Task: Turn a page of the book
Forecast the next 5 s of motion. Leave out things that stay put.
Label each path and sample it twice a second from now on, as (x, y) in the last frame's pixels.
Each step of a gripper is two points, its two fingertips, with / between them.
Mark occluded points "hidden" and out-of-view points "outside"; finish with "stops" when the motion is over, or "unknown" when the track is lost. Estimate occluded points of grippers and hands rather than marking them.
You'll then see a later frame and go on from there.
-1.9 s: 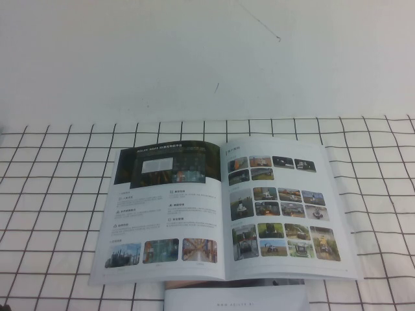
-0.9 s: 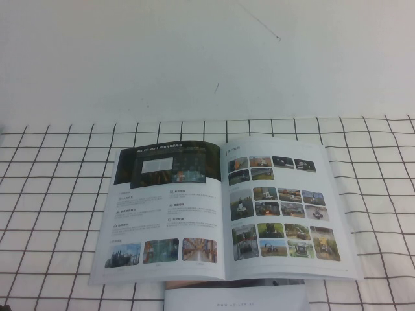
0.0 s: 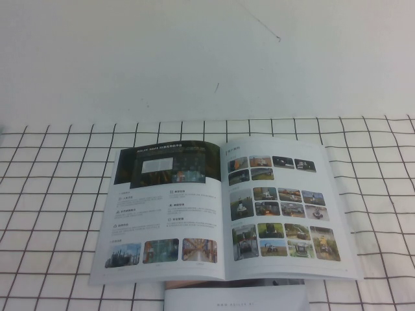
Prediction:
book page with photo grid: (284, 208) (284, 208) (284, 208) (284, 208) (284, 208) (284, 208) (284, 206) (284, 205) (284, 205) (278, 200) (281, 202)
robot's left gripper: outside outside outside (32, 227)/(32, 227) (120, 206)/(120, 206) (190, 197)/(190, 197) (200, 207)/(200, 207) (199, 213)/(199, 213) stops
robot's right gripper: outside outside outside outside outside (383, 209)/(383, 209) (331, 199)/(342, 195) (324, 211)/(340, 209) (325, 217)/(341, 214) (308, 209)/(323, 210) (294, 198)/(306, 201)

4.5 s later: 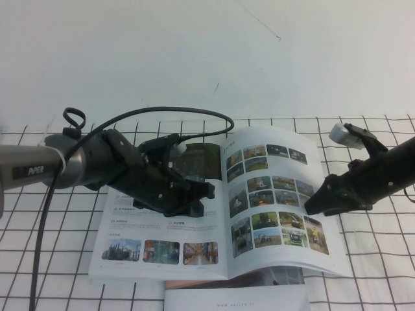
book page with photo grid: (278, 200) (281, 202) (284, 204) (284, 204) (274, 190) (276, 178) (273, 176) (272, 173) (258, 167) (237, 162) (233, 161)
robot's left gripper: (200, 214)/(200, 214) (200, 213)/(200, 213) (199, 215)/(199, 215) (199, 215)/(199, 215) (199, 215)/(199, 215) (199, 214)/(199, 214) (199, 214)/(199, 214) (196, 202)/(196, 202) (246, 255)/(246, 255) (286, 263)/(286, 263) (248, 247)/(248, 247)
robot's right gripper: (308, 209)/(323, 210) (294, 198)/(306, 201) (328, 209)/(345, 208) (324, 213)/(342, 213) (304, 199)/(318, 203) (300, 169)/(314, 174) (290, 154)/(301, 163) (283, 137)/(291, 148) (250, 144)/(259, 153) (226, 144)/(234, 154) (227, 125)/(233, 131)

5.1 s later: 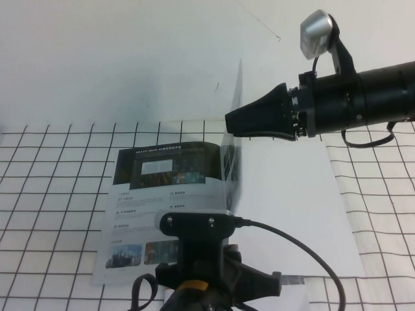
book page with photo grid: (233, 161) (284, 198) (284, 202) stops
robot's left gripper: (235, 250)/(235, 250) (200, 257)/(200, 256) (207, 262)/(207, 262) (281, 278)/(281, 278) (263, 231)/(263, 231) (225, 197)/(225, 197) (216, 190)/(216, 190) (189, 173)/(189, 173) (47, 181)/(47, 181) outside outside
robot's right gripper: (231, 122)/(236, 125) (267, 159)/(270, 157) (270, 165)/(273, 162) (367, 151)/(367, 151) outside outside outside stops

